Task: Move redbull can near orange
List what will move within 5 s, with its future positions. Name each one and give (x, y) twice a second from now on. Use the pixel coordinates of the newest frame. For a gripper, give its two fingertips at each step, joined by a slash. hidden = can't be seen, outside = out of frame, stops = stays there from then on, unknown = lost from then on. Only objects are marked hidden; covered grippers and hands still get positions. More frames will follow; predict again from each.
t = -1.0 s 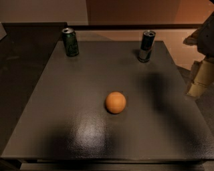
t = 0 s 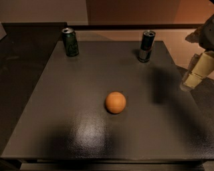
blue and silver Red Bull can: (146, 46) (146, 46) (146, 46) (146, 46) (146, 46) (146, 46) (146, 46) (146, 47) (145, 47) (144, 51) (144, 55)
robot gripper: (184, 88)/(185, 77) (176, 76)/(178, 67) (167, 66)/(169, 58) (159, 62)/(161, 54) (153, 59)/(155, 51) (147, 57)/(150, 49) (142, 55)/(144, 47) (137, 52)/(140, 45) (136, 50)/(139, 45) (137, 53)/(139, 47) (137, 56)/(139, 50)

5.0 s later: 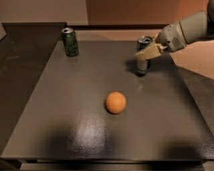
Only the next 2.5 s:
blue and silver Red Bull can: (144, 55) (139, 62) (133, 67) (131, 71) (130, 74) (129, 75)
robot gripper: (137, 56)/(139, 50) (133, 64)/(134, 57) (127, 70)/(128, 62) (125, 74)/(125, 66) (124, 78)/(123, 67) (124, 80)/(121, 66)

